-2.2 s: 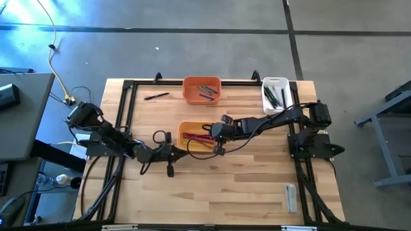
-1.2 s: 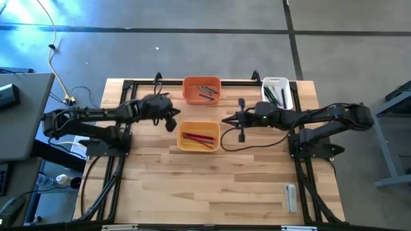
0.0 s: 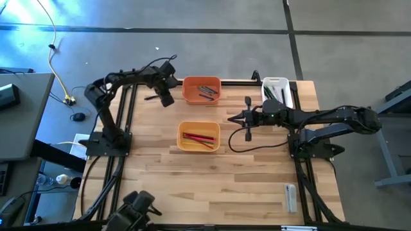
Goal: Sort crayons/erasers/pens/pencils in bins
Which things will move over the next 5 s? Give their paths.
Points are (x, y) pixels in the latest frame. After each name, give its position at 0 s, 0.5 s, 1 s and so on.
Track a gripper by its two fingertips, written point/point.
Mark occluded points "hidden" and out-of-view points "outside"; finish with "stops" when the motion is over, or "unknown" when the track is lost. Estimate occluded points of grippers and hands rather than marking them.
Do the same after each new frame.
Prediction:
black pen: (157, 96) (157, 94) (157, 94) (157, 94) (158, 99) (161, 102) (171, 107) (201, 102) (219, 113) (217, 133) (218, 134)
robot's left gripper: (165, 94)/(166, 96) (166, 92)/(168, 96) (165, 91)/(167, 94) (165, 91)/(166, 96) (165, 97)/(165, 98) (170, 99)/(170, 100) (180, 103)/(180, 103) (206, 95)/(206, 96) (222, 108)/(222, 108) (217, 126)/(217, 126) (217, 129)/(217, 129)
robot's right gripper: (228, 120)/(228, 120) (228, 120)/(228, 120) (228, 120)/(228, 120) (228, 120)/(228, 120) (228, 120)/(228, 120) (228, 121)/(228, 121) (231, 127)/(231, 127) (232, 125)/(232, 125) (229, 123)/(229, 123) (225, 132)/(224, 127) (221, 139)/(220, 130)

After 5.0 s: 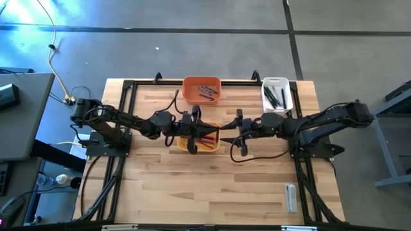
black pen: (218, 134) (227, 131) (236, 127) (237, 126) (238, 127) (238, 127) (244, 118) (258, 95) (276, 94) stops
robot's left gripper: (217, 129)/(217, 129) (217, 129)/(217, 129) (217, 136)/(217, 136) (217, 131)/(217, 131) (209, 125)/(209, 125) (204, 121)/(204, 121) stops
robot's right gripper: (221, 139)/(220, 130) (216, 139)/(215, 132) (233, 134)/(233, 132) (241, 128)/(241, 125) (238, 130)/(237, 125) (239, 128)/(239, 127) (241, 122)/(241, 121) (256, 98)/(256, 98) (273, 92)/(274, 92) (271, 94)/(272, 94) (268, 94)/(270, 94)

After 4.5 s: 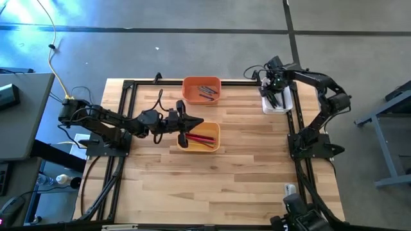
robot's left gripper: (204, 120)/(204, 120) (204, 120)/(204, 120) (203, 119)/(203, 119) (192, 114)/(192, 114) (184, 115)/(184, 115) (174, 117)/(174, 117) (161, 117)/(161, 117) (156, 117)/(156, 117) (158, 115)/(158, 115) (155, 110)/(155, 110) (156, 110)/(156, 110)
robot's right gripper: (271, 94)/(272, 94) (268, 94)/(270, 94) (272, 94)/(273, 94) (262, 86)/(262, 86) (253, 106)/(253, 106) (257, 115)/(257, 115) (261, 116)/(261, 116) (261, 115)/(261, 115) (262, 112)/(262, 112) (266, 104)/(266, 104) (265, 105)/(265, 105)

